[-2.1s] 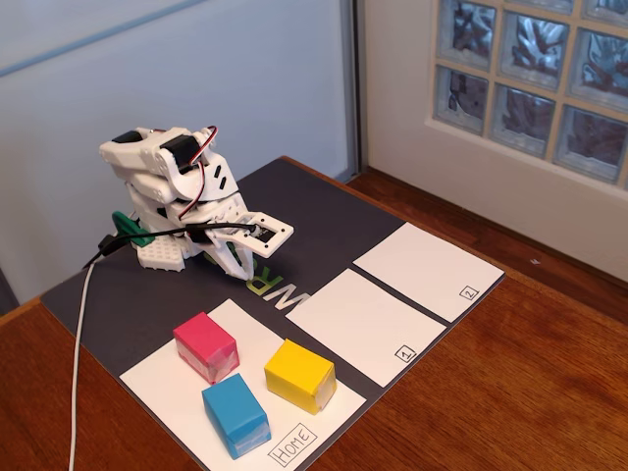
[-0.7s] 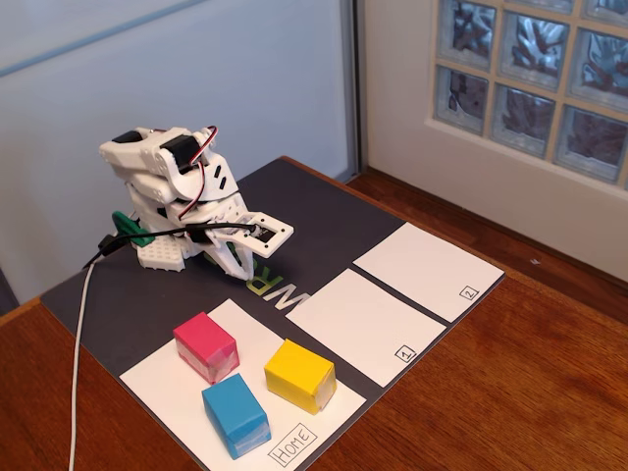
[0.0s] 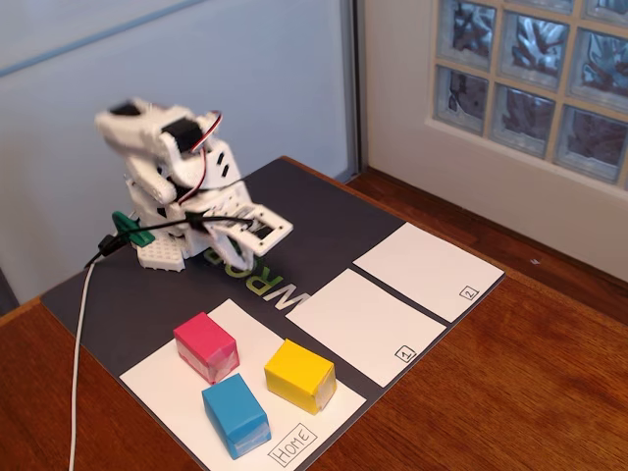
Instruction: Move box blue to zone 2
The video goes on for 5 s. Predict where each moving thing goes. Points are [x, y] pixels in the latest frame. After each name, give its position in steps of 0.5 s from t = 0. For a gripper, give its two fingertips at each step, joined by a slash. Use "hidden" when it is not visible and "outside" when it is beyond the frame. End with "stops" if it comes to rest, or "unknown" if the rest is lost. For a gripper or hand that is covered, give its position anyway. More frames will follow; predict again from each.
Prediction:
gripper: [252, 270]/[252, 270] [256, 295]/[256, 295] [236, 352]/[236, 352] [244, 385]/[244, 385] [245, 390]/[191, 422] [260, 405]/[211, 434] [269, 420]/[220, 450] [259, 425]/[206, 446] [244, 431]/[183, 429] [269, 425]/[218, 415] [266, 411]/[226, 404]

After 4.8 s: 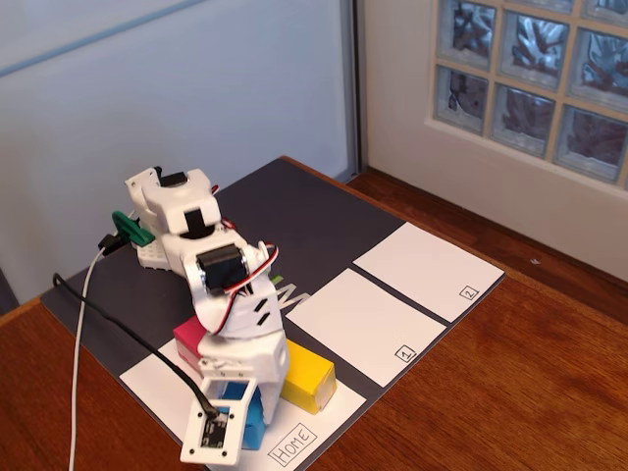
blue box: [238, 415] [242, 408] [239, 408] [217, 398] [262, 302] [334, 203] [365, 173] [380, 227] [408, 244] [406, 249] [404, 250]
gripper: [266, 416]/[224, 408] [265, 403]/[229, 398] [263, 406]/[232, 404] [238, 400]/[205, 404] [279, 292]/[246, 305] [348, 186]/[328, 203] [369, 164]/[363, 181] [382, 212]/[376, 229] [411, 229]/[406, 247] [409, 234]/[405, 252] [407, 236]/[403, 253]

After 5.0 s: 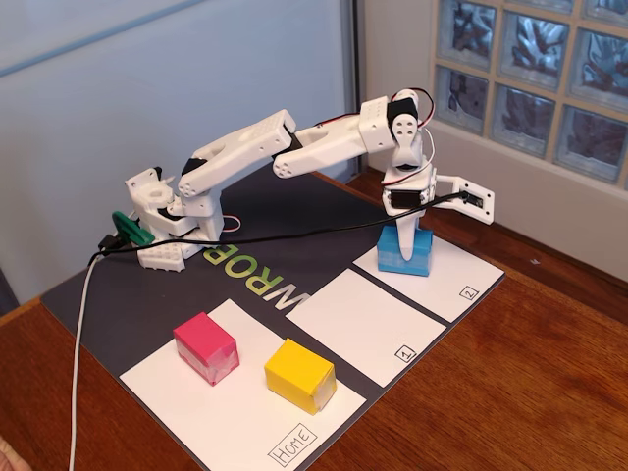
gripper: [407, 236]/[403, 253] [407, 237]/[402, 254] [407, 234]/[397, 272] [419, 179]/[409, 218] [344, 164]/[344, 165] [248, 202]/[248, 202] [231, 246]/[231, 246] [231, 265]/[231, 265] [237, 277]/[234, 279] stops

